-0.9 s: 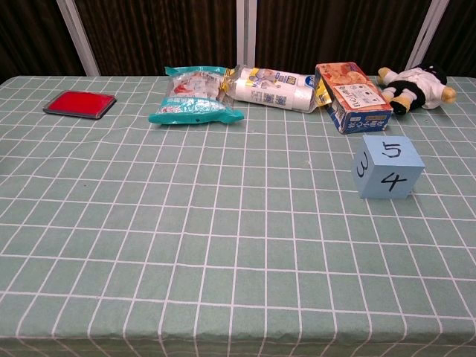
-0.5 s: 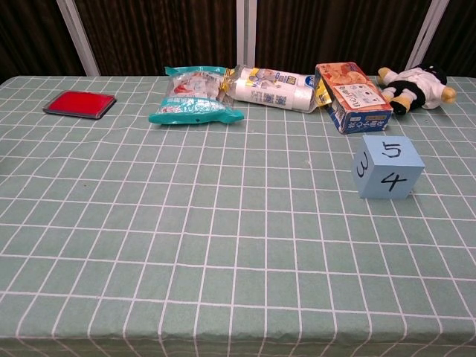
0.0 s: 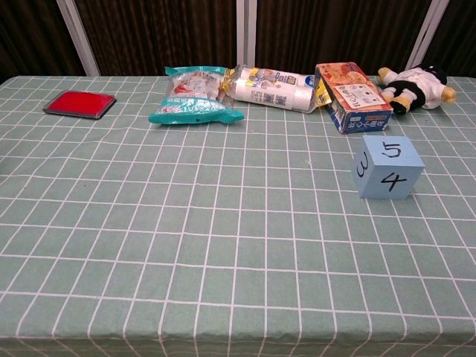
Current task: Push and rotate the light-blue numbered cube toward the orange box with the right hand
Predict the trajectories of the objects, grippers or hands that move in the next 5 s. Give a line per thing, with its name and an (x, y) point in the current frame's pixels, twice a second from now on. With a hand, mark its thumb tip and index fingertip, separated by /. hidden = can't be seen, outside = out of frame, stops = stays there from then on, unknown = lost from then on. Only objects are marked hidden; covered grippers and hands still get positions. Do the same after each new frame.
light-blue numbered cube: (387, 167) (387, 167) (387, 167) (387, 167) (387, 167) (381, 168) (368, 169) (353, 168) (340, 162) (333, 153) (336, 145)
right robot hand: outside outside outside (475, 158)/(448, 150) (475, 167)/(437, 160) (461, 178)/(416, 174) (436, 186)/(391, 185) (404, 187)/(360, 187) (370, 173)/(332, 174) (347, 151)/(315, 155) (339, 134)/(313, 140)

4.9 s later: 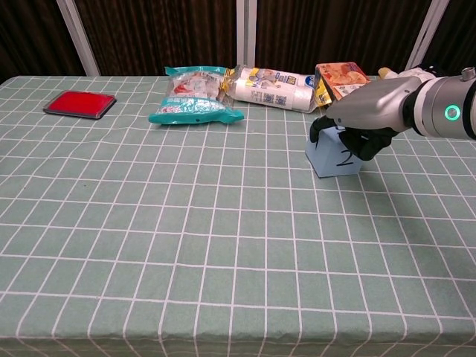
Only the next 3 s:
right robot hand: (340, 135)/(313, 141) (336, 132)/(312, 138) (335, 129)/(302, 123) (366, 94)/(326, 82) (392, 65)/(344, 48) outside outside

